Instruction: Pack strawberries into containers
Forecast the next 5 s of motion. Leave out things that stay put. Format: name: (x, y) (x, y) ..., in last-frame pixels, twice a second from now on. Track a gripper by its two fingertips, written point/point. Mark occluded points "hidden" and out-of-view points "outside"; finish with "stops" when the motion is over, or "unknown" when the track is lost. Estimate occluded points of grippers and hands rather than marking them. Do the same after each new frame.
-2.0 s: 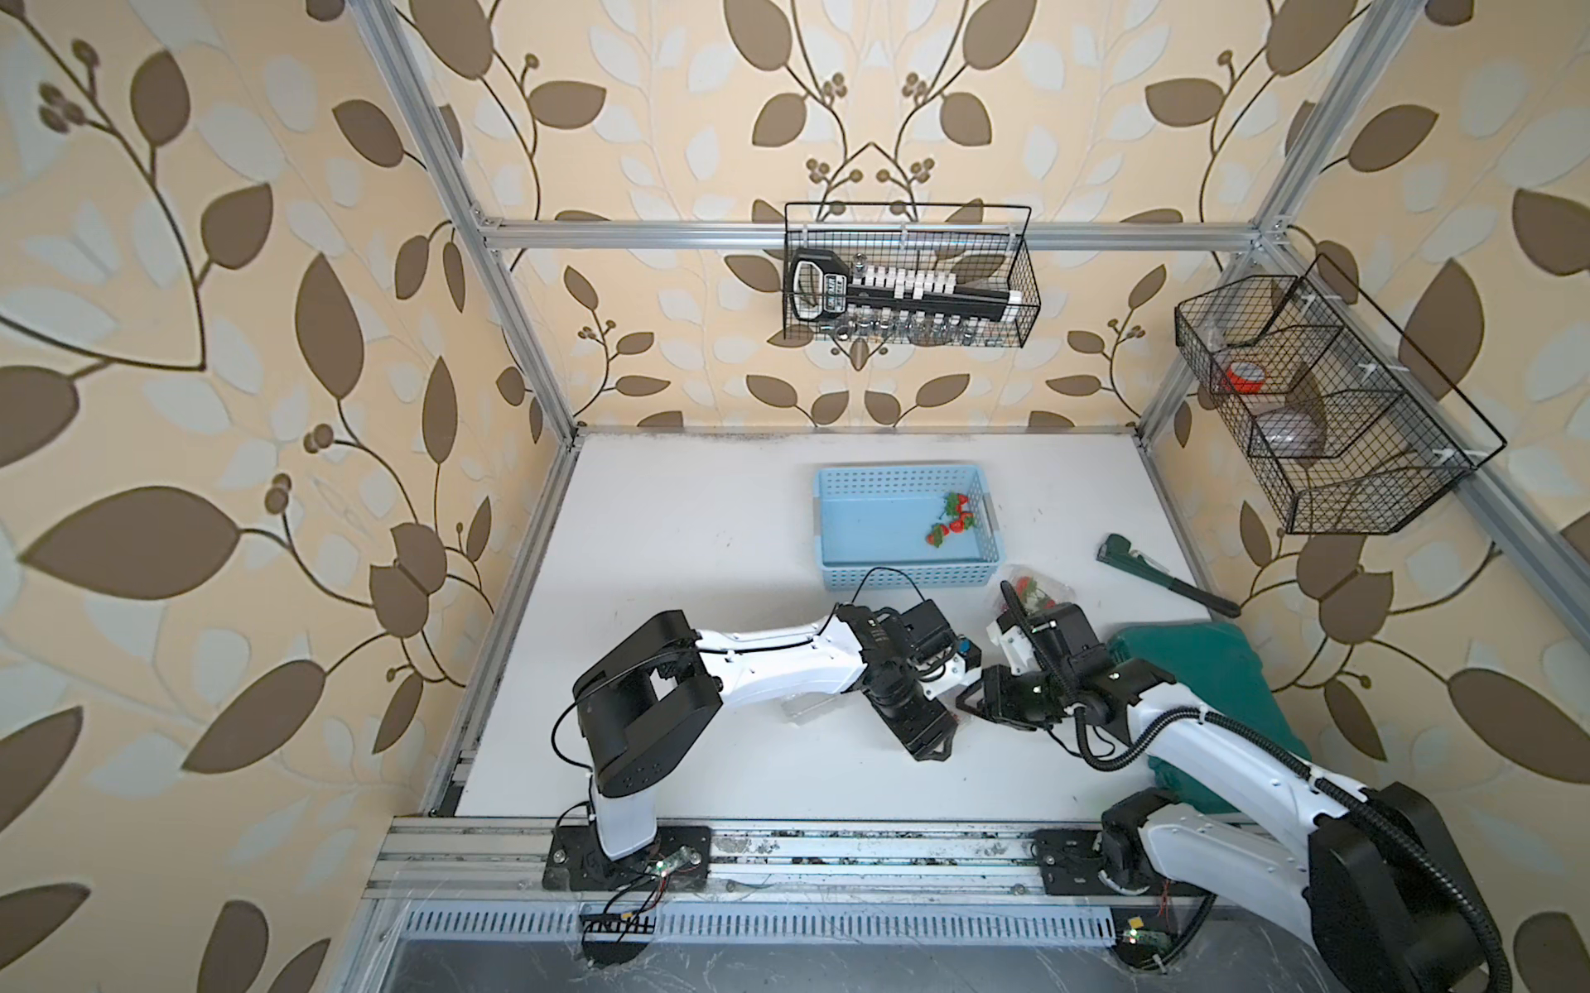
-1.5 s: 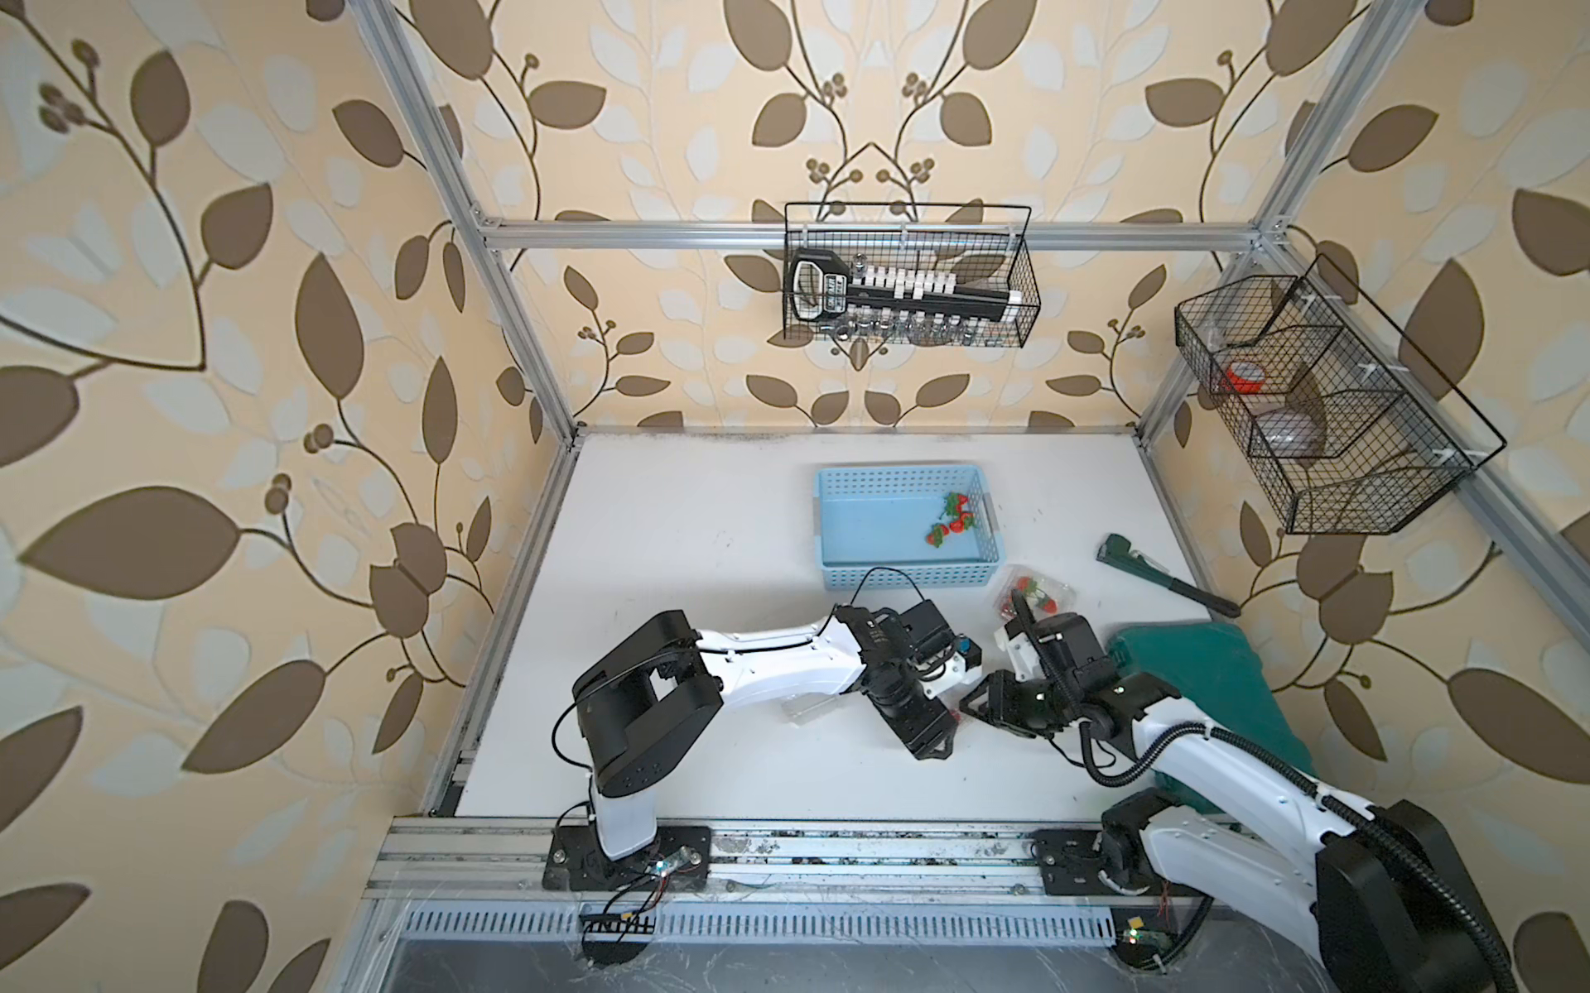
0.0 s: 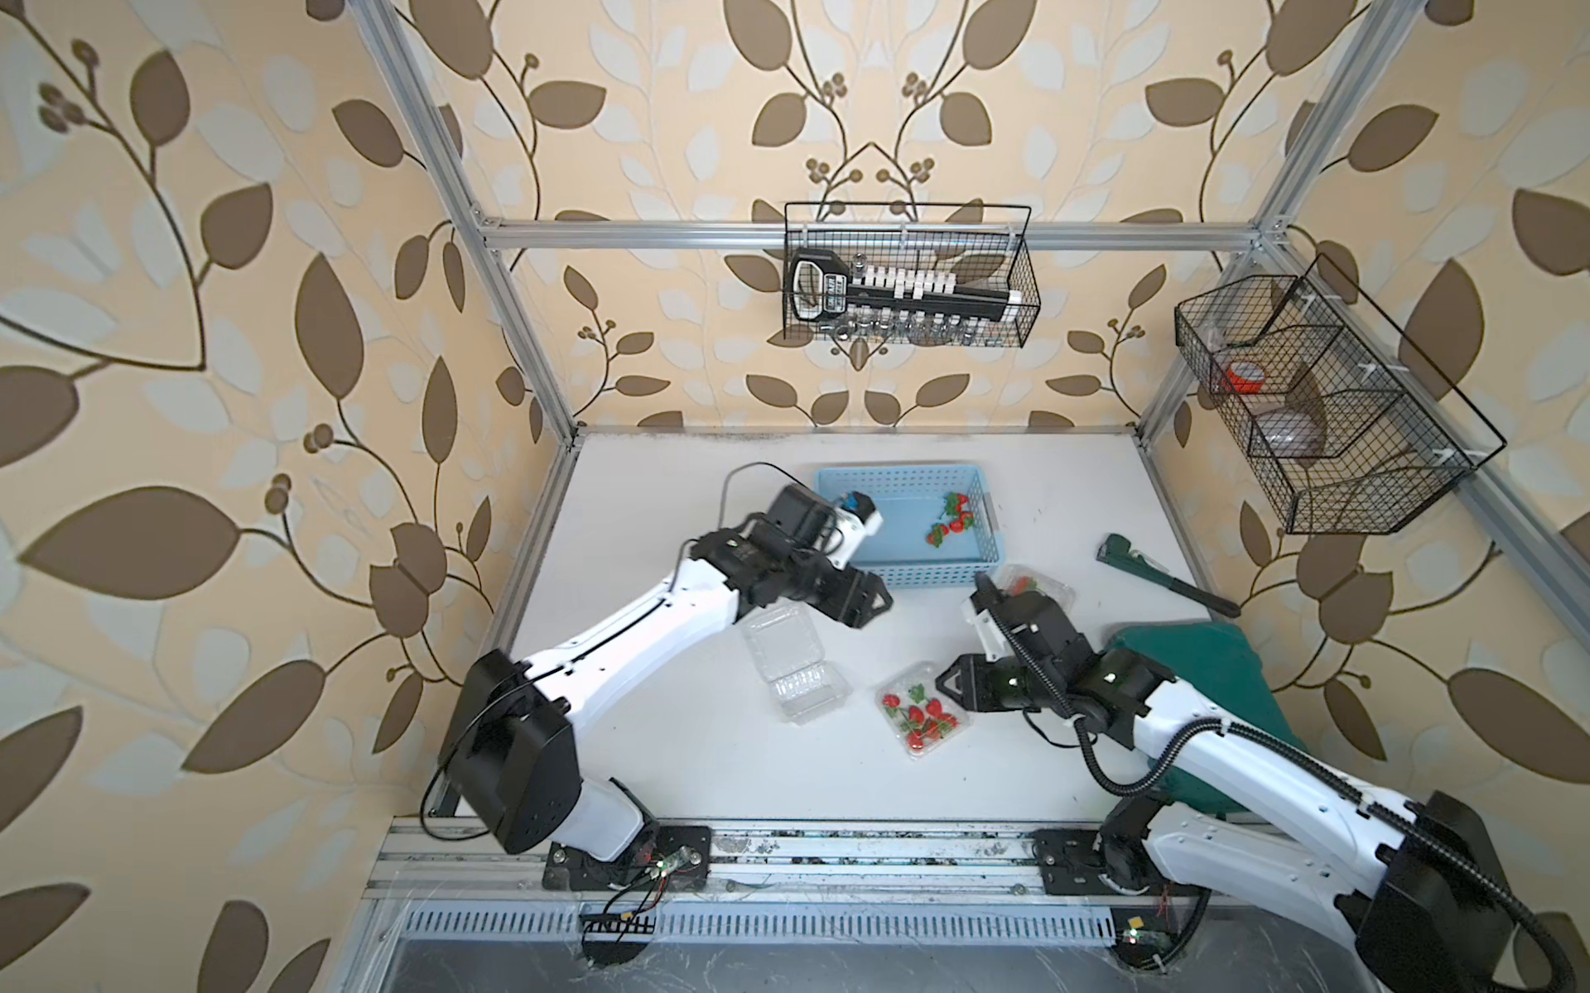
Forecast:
clear clamshell pack of strawberries: (922, 710) (948, 690) (968, 674) stops
red strawberry: (934, 536) (934, 536) (934, 536) (934, 536) (934, 537) (934, 538) (936, 534) (935, 531) (924, 530) (856, 565) (808, 651)
robot's left gripper: (849, 583)/(889, 605) (716, 523)/(757, 517) (722, 532)/(761, 525) (753, 541)/(791, 544) (761, 549)/(801, 558) (761, 549)/(801, 558) (762, 549)/(801, 558) (762, 548)/(801, 557) (762, 548)/(801, 557) (754, 544)/(793, 552) (680, 521)/(721, 516)
robot's right gripper: (938, 686)/(954, 687) (883, 749)/(899, 743) (924, 665)/(943, 665) (927, 518)/(949, 516) (924, 526)/(948, 523) (922, 536)/(945, 533) (930, 531)/(938, 531) (931, 512)/(935, 511) (921, 516)/(926, 516) (849, 535)/(853, 534) (798, 667)/(801, 665)

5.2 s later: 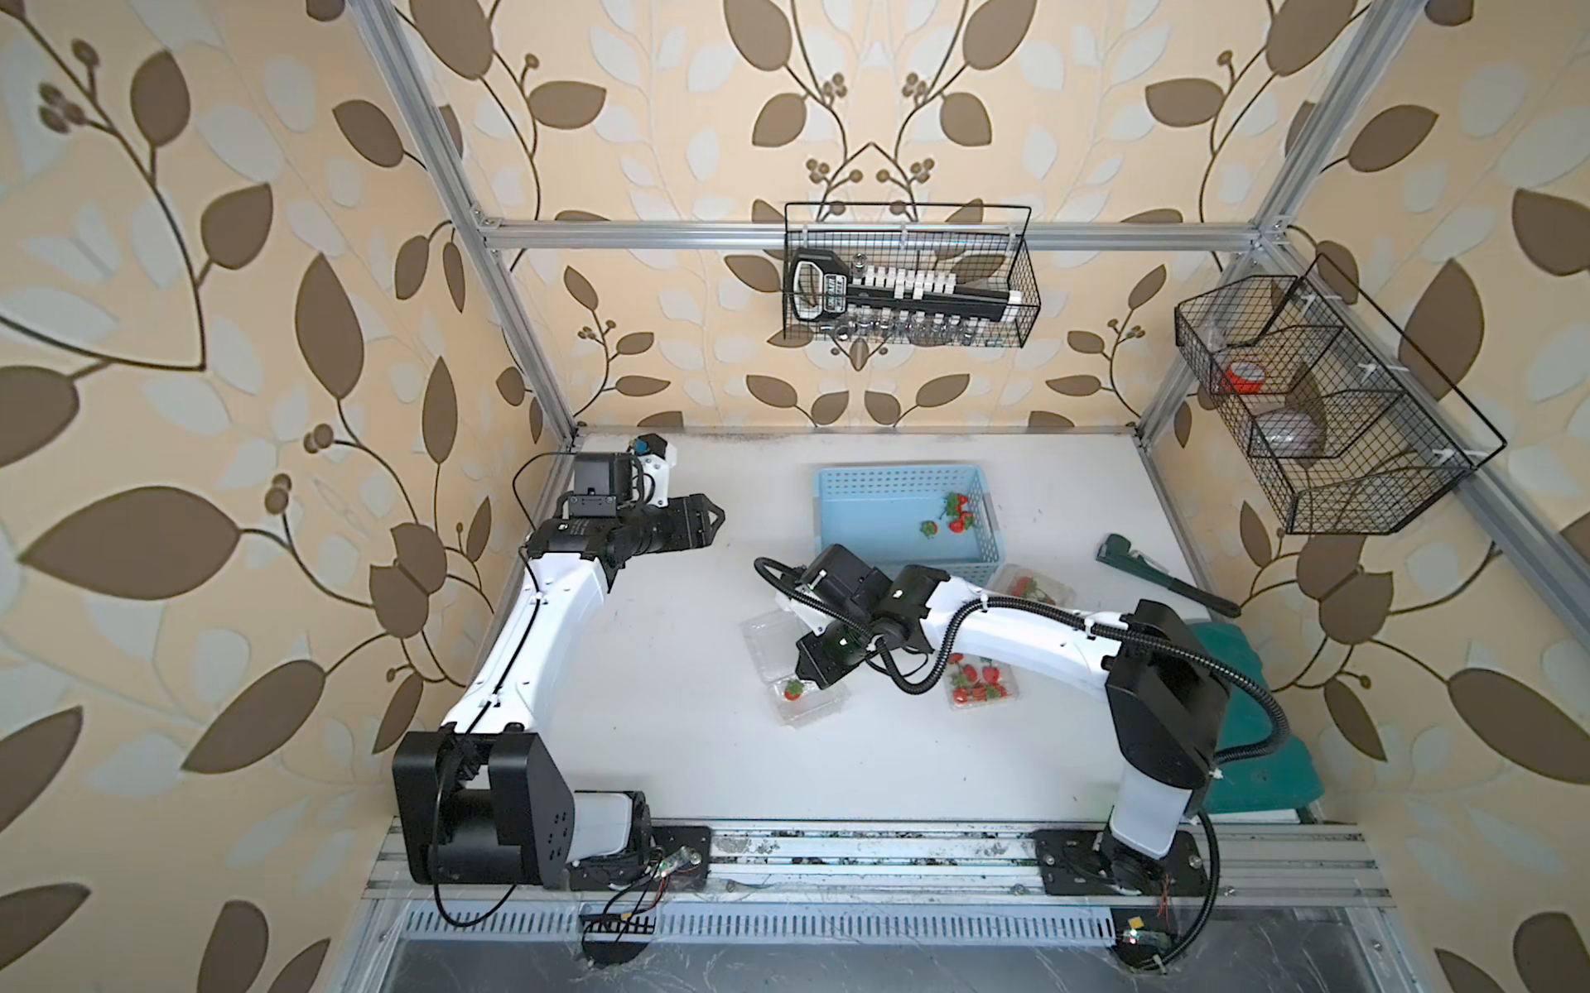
red strawberry: (929, 526) hidden (929, 526) (929, 526) hidden hidden hidden hidden hidden (812, 688) (812, 688)
robot's left gripper: (680, 521)/(721, 515) (689, 518)/(728, 514) (738, 529)/(777, 533) stops
robot's right gripper: (799, 674)/(803, 671) (888, 554)/(907, 551) (920, 521)/(944, 522) (918, 520)/(941, 522) (915, 530)/(930, 529) (917, 524)/(925, 524) (856, 560)/(864, 558) (805, 679)/(813, 672) (810, 686)/(827, 671) (925, 511)/(949, 509) (937, 502)/(959, 499)

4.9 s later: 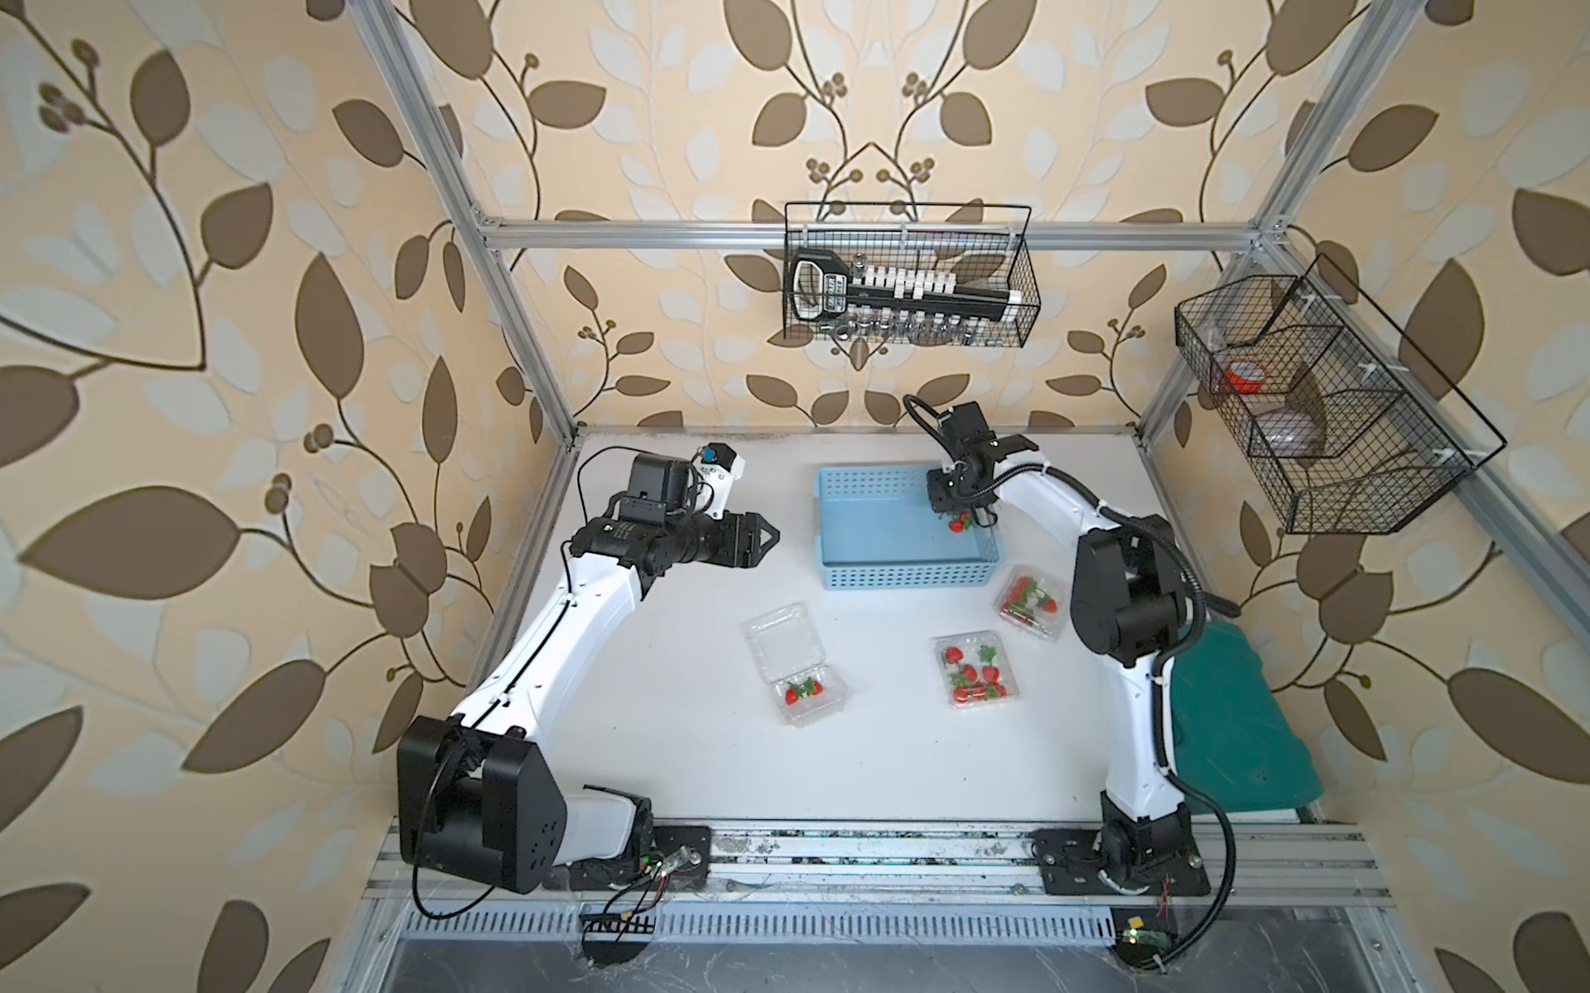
red strawberry: hidden hidden hidden (942, 506) (897, 532) (843, 620) (818, 681) stops
robot's right gripper: (936, 499)/(959, 497) (943, 508)/(961, 504) (948, 500)/(949, 500) (932, 477)/(932, 477) (888, 515)/(889, 515) (828, 592)/(829, 591) (799, 669)/(801, 668) (800, 673)/(814, 660) (912, 525)/(934, 522) (923, 507)/(947, 505) (927, 502)/(947, 501)

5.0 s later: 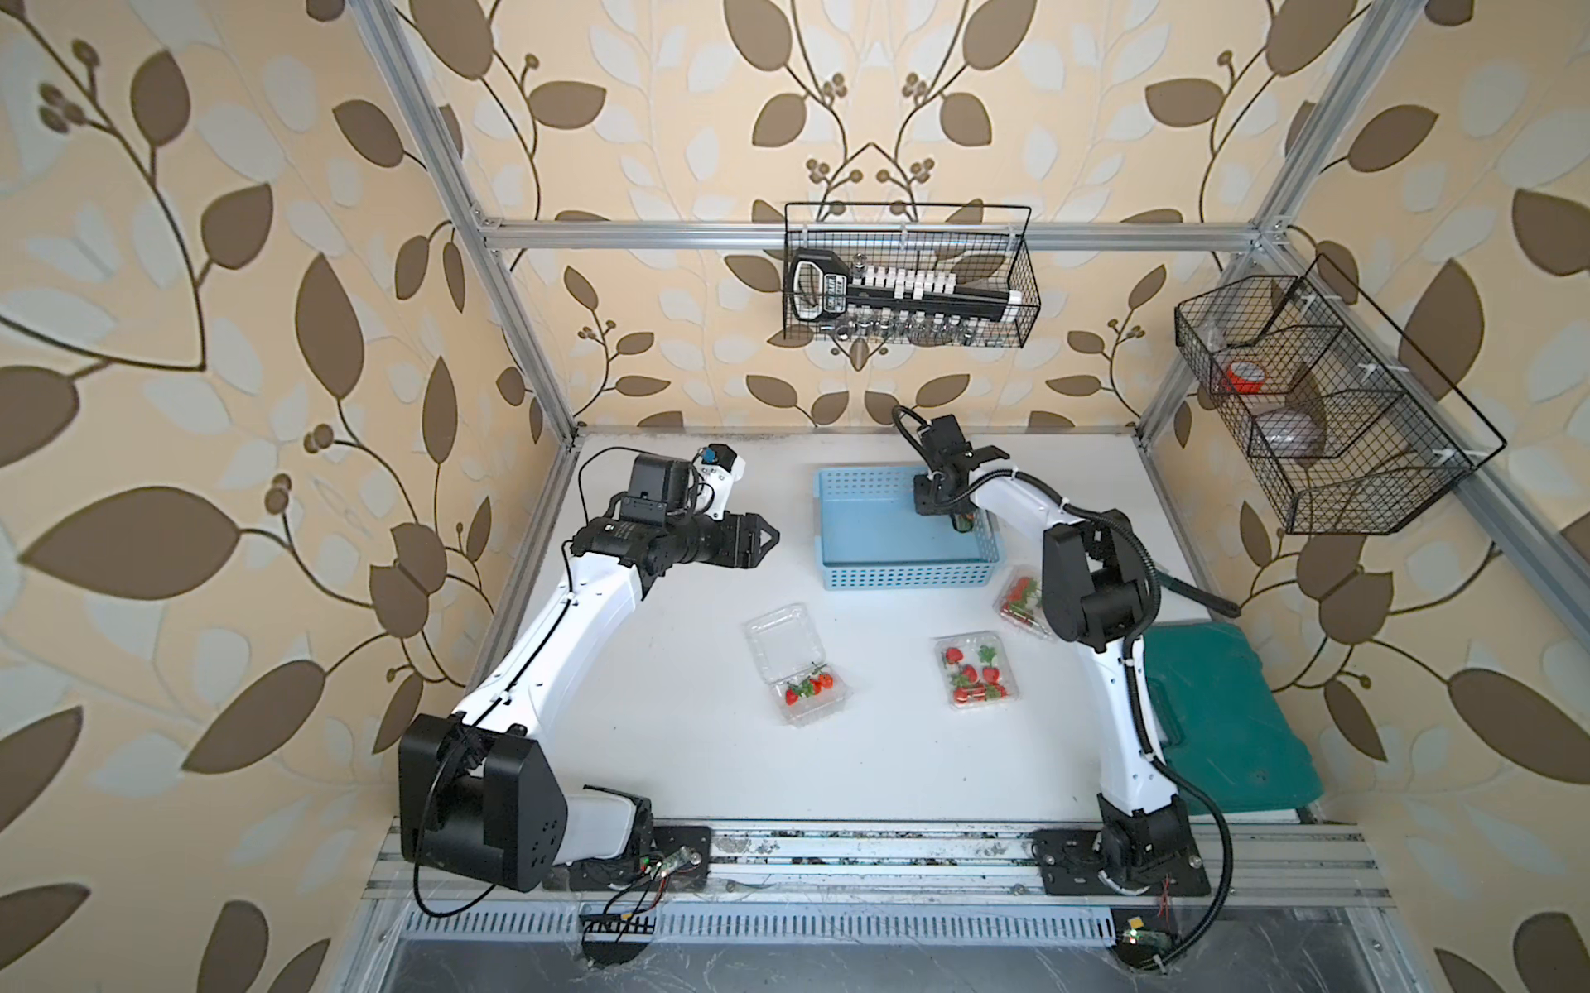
red strawberry: hidden hidden hidden hidden (859, 572) (816, 666) (801, 695) stops
robot's right gripper: (927, 502)/(947, 501) (937, 503)/(943, 502) (945, 485)/(945, 485) (930, 476)/(930, 476) (850, 562)/(850, 562) (802, 660)/(802, 660) (794, 691)/(806, 681) (885, 543)/(904, 541) (934, 506)/(958, 505) (935, 523)/(956, 522) (944, 517)/(945, 517)

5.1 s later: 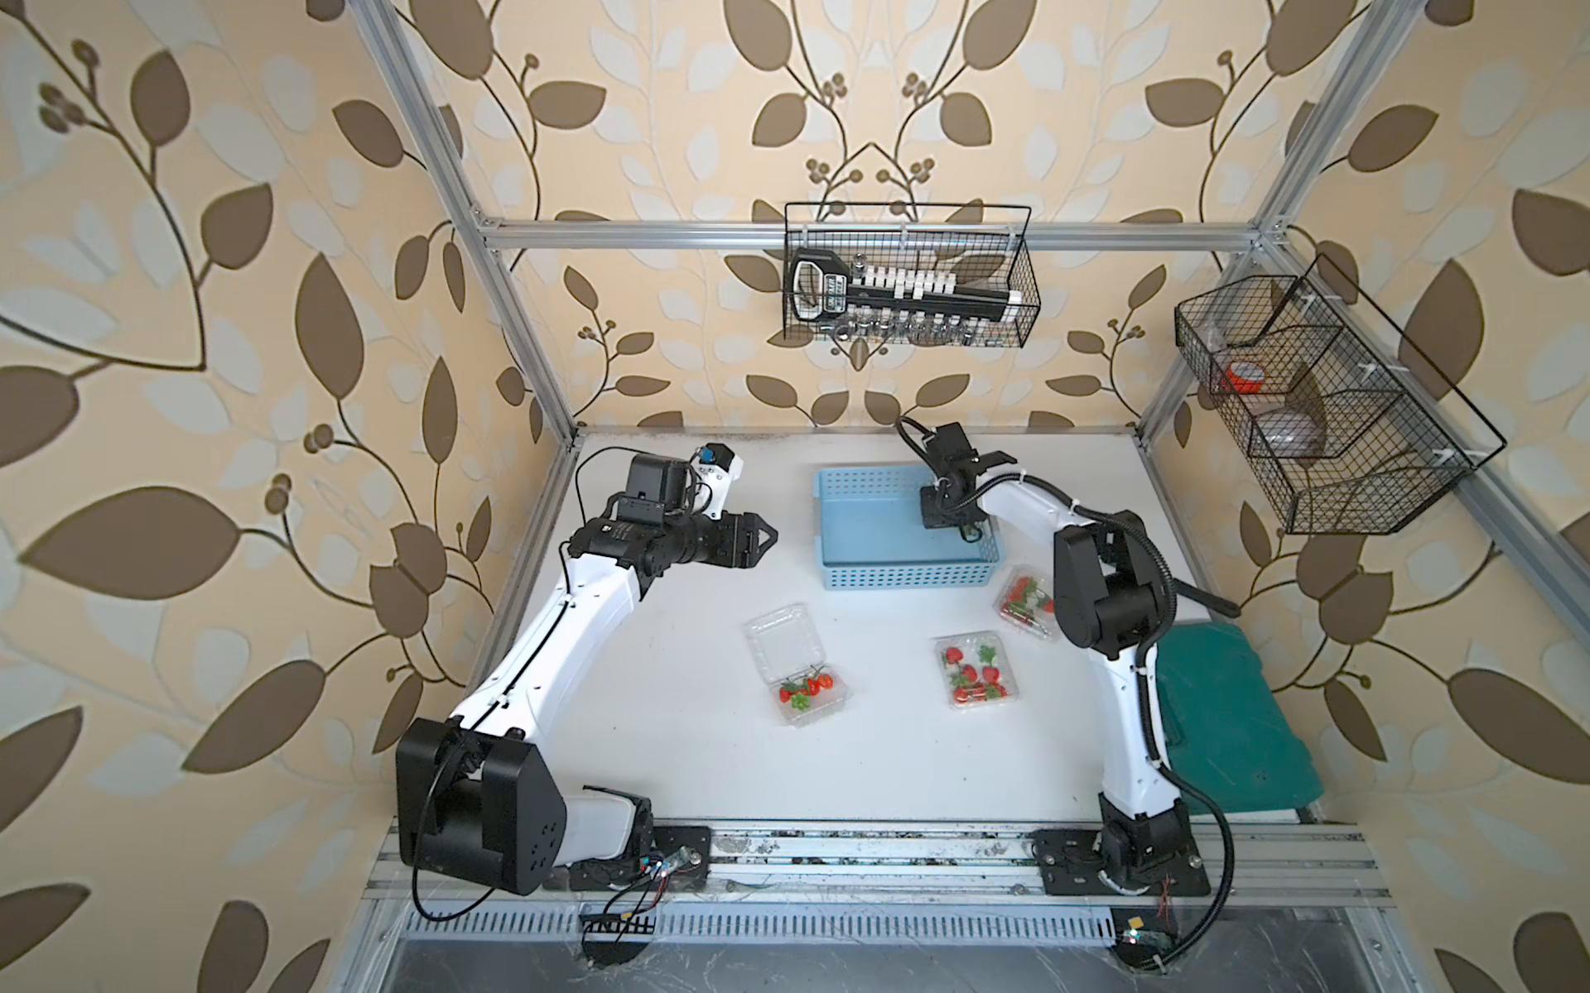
red strawberry: hidden hidden (802, 650) (801, 684) (813, 689) stops
robot's right gripper: (944, 515)/(945, 515) (925, 507)/(926, 507) (827, 640)/(828, 640) (815, 692)/(816, 692) (821, 702)/(831, 690) (905, 558)/(925, 553) (944, 536)/(967, 532) (941, 534)/(961, 535) (946, 527)/(947, 527) (942, 486)/(945, 486) (950, 523)/(968, 521)

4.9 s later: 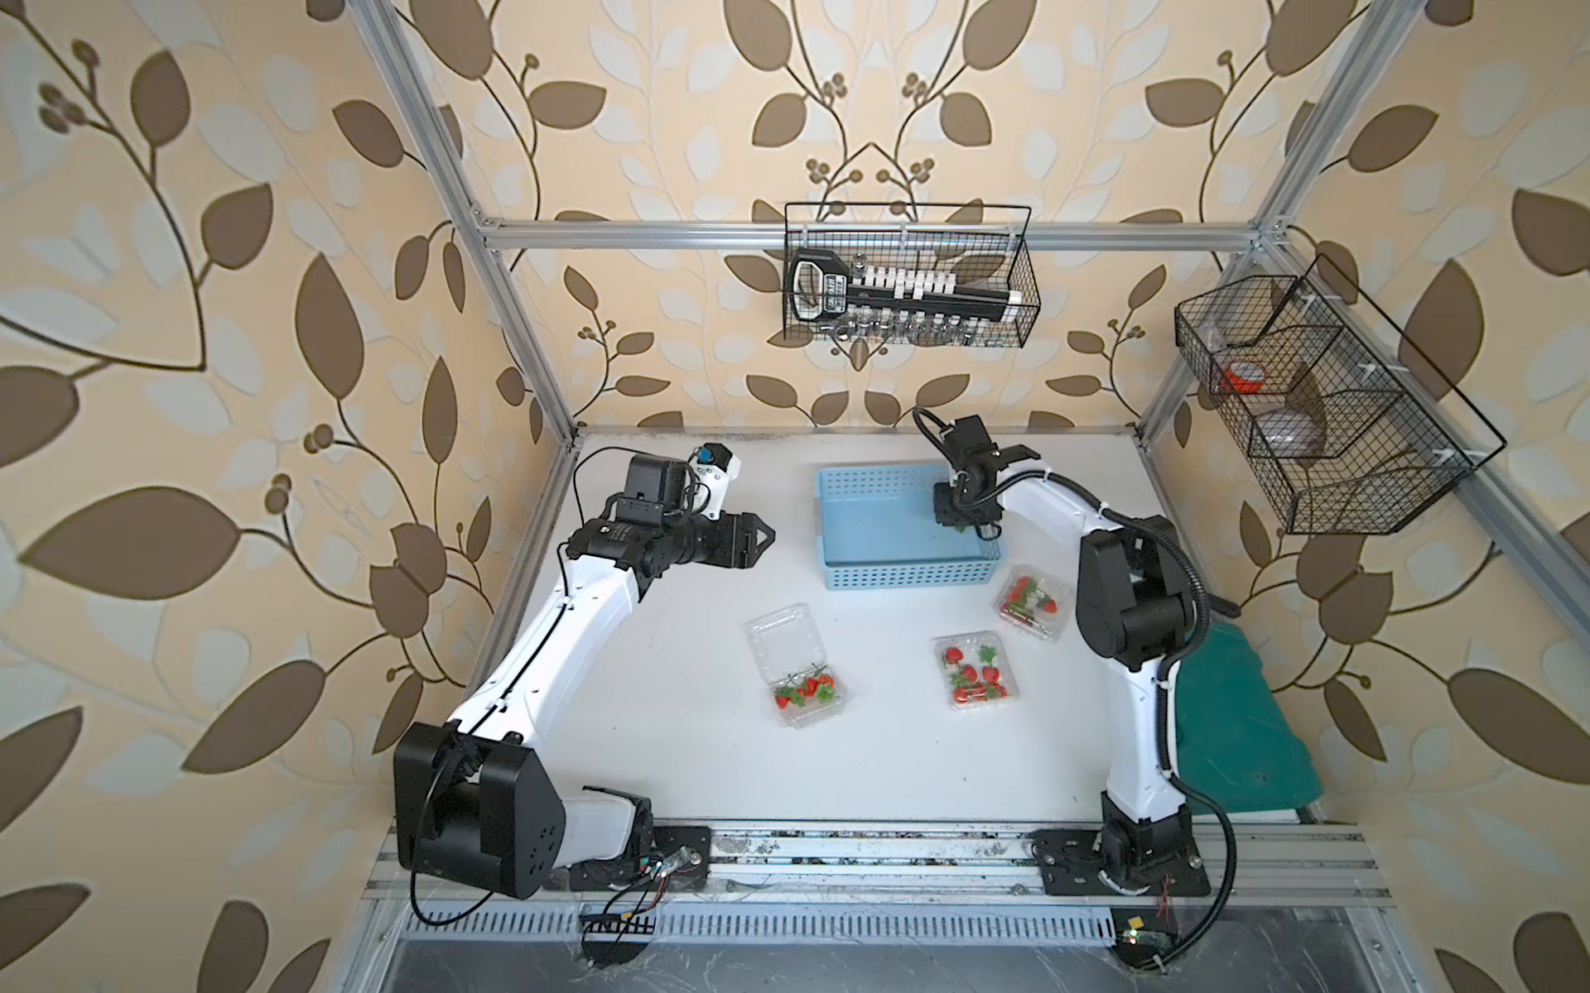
red strawberry: (798, 698) (798, 698) (798, 698) (798, 698) (798, 698) (799, 701) (804, 709) (811, 714) (814, 685) (821, 674) (822, 673)
red strawberry: hidden hidden hidden hidden (835, 623) (813, 675) (813, 689) (817, 690) (817, 662) (821, 647) (824, 645)
robot's left gripper: (732, 530)/(772, 535) (732, 530)/(772, 535) (732, 530)/(772, 535) (732, 530)/(771, 535) (716, 527)/(756, 530) (716, 531)/(755, 532) (726, 534)/(764, 530) (736, 552)/(771, 544) (732, 581)/(767, 568) (728, 583)/(762, 569) (726, 593)/(759, 577)
robot's right gripper: (946, 515)/(964, 514) (954, 524)/(970, 523) (961, 519)/(961, 519) (946, 486)/(947, 486) (838, 642)/(839, 642) (816, 701)/(817, 700) (829, 715)/(836, 709) (834, 715)/(843, 705) (833, 683)/(842, 675) (836, 666)/(851, 653) (865, 632)/(882, 623)

